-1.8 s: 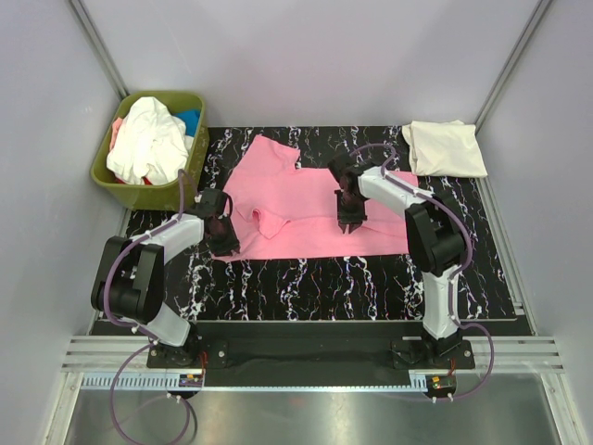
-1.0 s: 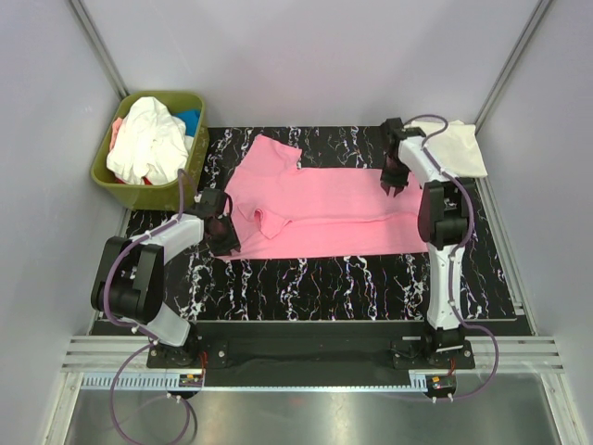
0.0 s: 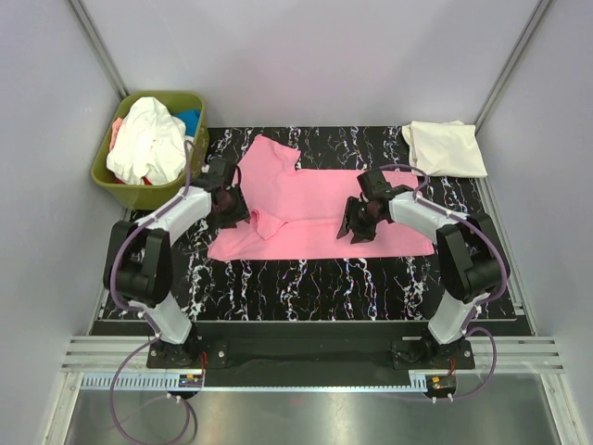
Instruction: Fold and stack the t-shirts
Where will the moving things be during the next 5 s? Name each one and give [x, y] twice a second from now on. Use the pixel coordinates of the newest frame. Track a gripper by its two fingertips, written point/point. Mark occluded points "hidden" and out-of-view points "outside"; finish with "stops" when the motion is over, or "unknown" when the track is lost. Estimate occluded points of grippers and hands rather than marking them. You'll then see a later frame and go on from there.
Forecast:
robot's left gripper: [236, 226]/[248, 221] [247, 212]/[259, 208] [246, 172]/[258, 167] [257, 200]/[268, 197] [268, 205]/[278, 202] [271, 167]/[283, 158] [245, 132]/[256, 120] [248, 137]/[258, 126] [250, 153]/[265, 143] [258, 178]/[278, 172] [237, 138]/[259, 130]

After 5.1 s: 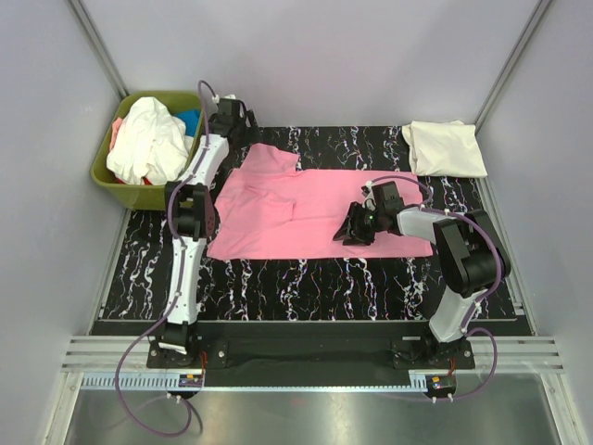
pink t-shirt: [313, 211] [313, 211] [313, 211] [313, 211] [315, 211] [321, 216] [326, 222] [329, 224] [329, 224] [328, 224] [321, 217]
robot's left gripper: [237, 147]/[259, 140] [250, 153]/[269, 144] [270, 156]/[271, 155] [268, 154]/[268, 154] [258, 144]/[258, 144] [253, 183]/[253, 183] [239, 220]/[239, 220] [237, 233]/[237, 233] [237, 234]/[237, 234] [237, 225]/[237, 225] [245, 158]/[245, 158]
robot's right gripper: [335, 238]/[344, 242] [335, 239]/[343, 243] [335, 239]/[343, 243] [335, 239]/[343, 243] [341, 235]/[348, 240] [382, 159]/[394, 169] [404, 176]/[417, 185] [400, 165]/[412, 174] [398, 175]/[405, 180] [402, 177]/[402, 177] [409, 166]/[409, 166]

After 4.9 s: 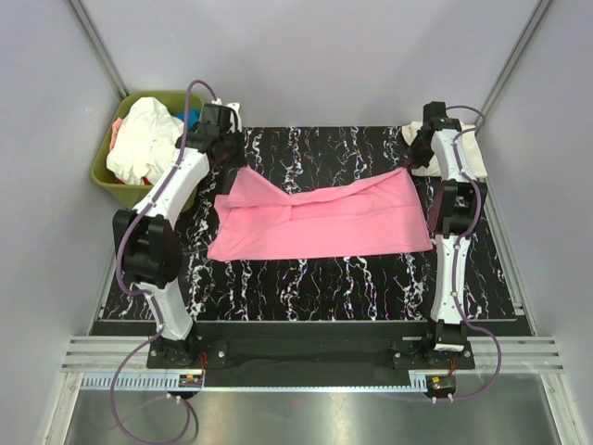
pink t-shirt: [322, 219] [318, 206] [320, 210] [321, 216] [323, 221] [325, 222] [325, 225] [325, 225] [318, 224] [274, 246] [267, 245]
robot's left gripper: [245, 163]/[245, 163] [246, 131]/[246, 131] [245, 158]/[245, 158] [231, 166]/[231, 166] [230, 194]/[230, 194] [226, 192]/[226, 192] [210, 221]/[231, 222] [226, 226]/[246, 224] [246, 213]/[263, 211] [274, 154]/[297, 145] [225, 154]/[254, 145]
robot's right gripper: [408, 168]/[408, 168] [413, 163]/[413, 163] [414, 169]/[414, 169] [417, 181]/[417, 181] [427, 190]/[427, 190] [433, 180]/[433, 180] [433, 205]/[451, 219] [403, 188]/[420, 200] [366, 221]/[381, 229] [274, 245]/[297, 248] [298, 221]/[319, 226]

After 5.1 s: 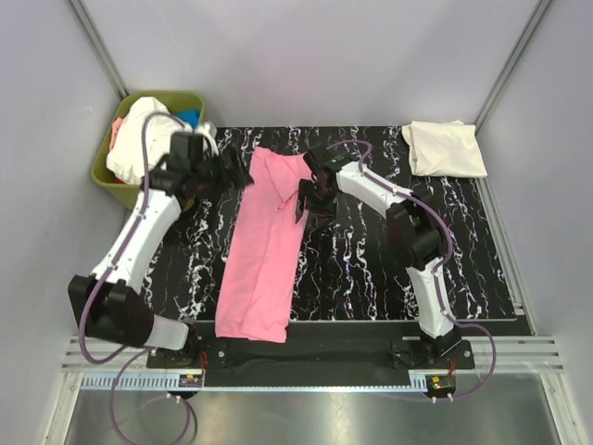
pink t-shirt: [266, 245] [275, 235] [297, 211] [299, 209] [299, 209] [298, 209] [300, 210] [301, 211] [303, 212] [306, 195] [305, 187]
robot's left gripper: [224, 188]/[253, 180] [224, 241]/[253, 236] [221, 251]/[251, 245] [228, 268]/[255, 260] [240, 283]/[264, 273] [249, 282]/[270, 272] [260, 293]/[271, 288] [273, 294]/[273, 294] [270, 286]/[270, 286] [283, 246]/[283, 246] [279, 212]/[279, 212]
robot's right gripper: [298, 222]/[318, 226] [310, 200]/[312, 200] [328, 161]/[334, 164] [337, 154]/[355, 163] [321, 273]/[339, 279] [324, 282]/[327, 283] [329, 284]/[329, 284] [333, 283]/[333, 283] [340, 283]/[340, 283] [343, 238]/[343, 238] [342, 208]/[342, 208]

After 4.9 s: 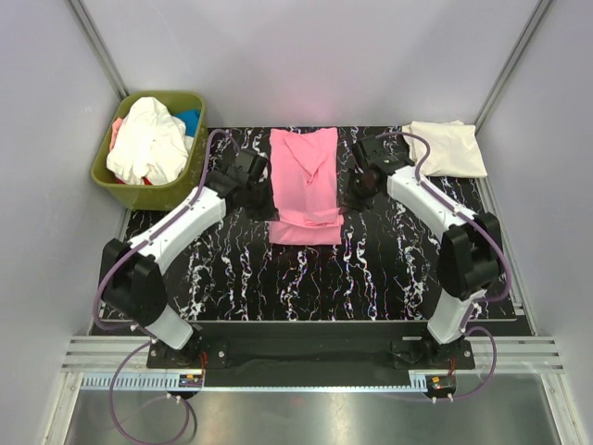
pink t-shirt: [305, 187] [307, 185] [307, 183] [307, 182] [307, 182] [307, 182] [307, 182] [307, 182] [307, 182] [307, 182] [320, 195]
robot's left gripper: [278, 218]/[278, 218] [277, 206]/[277, 206] [277, 200]/[277, 200] [275, 200]/[276, 200] [269, 198]/[281, 194] [255, 182]/[276, 176] [249, 223]/[269, 221] [242, 228]/[260, 226] [275, 230]/[286, 228] [280, 235]/[288, 233] [263, 258]/[281, 256]
robot's right gripper: [342, 213]/[342, 213] [340, 194]/[340, 194] [340, 190]/[340, 190] [338, 194]/[338, 194] [331, 176]/[344, 183] [342, 188]/[347, 191] [313, 204]/[314, 205] [328, 173]/[333, 174] [337, 207]/[337, 207] [341, 230]/[341, 230] [350, 236]/[370, 242]

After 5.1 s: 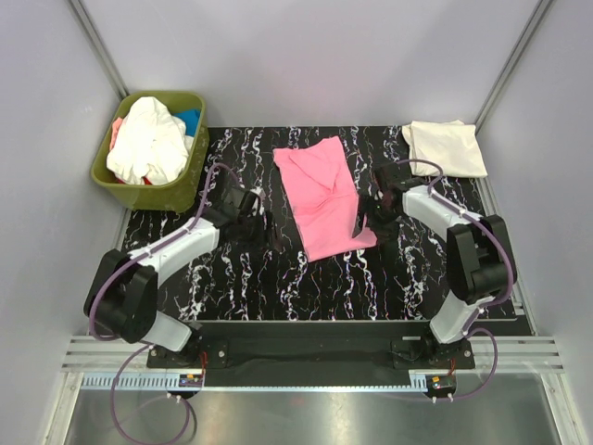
pink t-shirt: [324, 199] [324, 199] [323, 200] [320, 202] [319, 203] [316, 207] [313, 214] [309, 218] [310, 214] [312, 210] [313, 204]
robot's left gripper: [262, 251]/[280, 249] [279, 256]/[292, 253] [289, 258]/[301, 255] [287, 265]/[303, 260] [284, 263]/[297, 255] [291, 258]/[292, 257] [287, 264]/[288, 264] [280, 249]/[280, 249] [273, 221]/[274, 221] [276, 199]/[276, 199] [274, 189]/[275, 189]
robot's right gripper: [354, 236]/[376, 242] [369, 243]/[389, 251] [370, 243]/[372, 244] [355, 254]/[355, 254] [354, 256]/[354, 256] [354, 256]/[354, 256] [355, 262]/[355, 262] [355, 242]/[355, 242] [350, 209]/[350, 209] [346, 183]/[346, 183] [339, 168]/[339, 168]

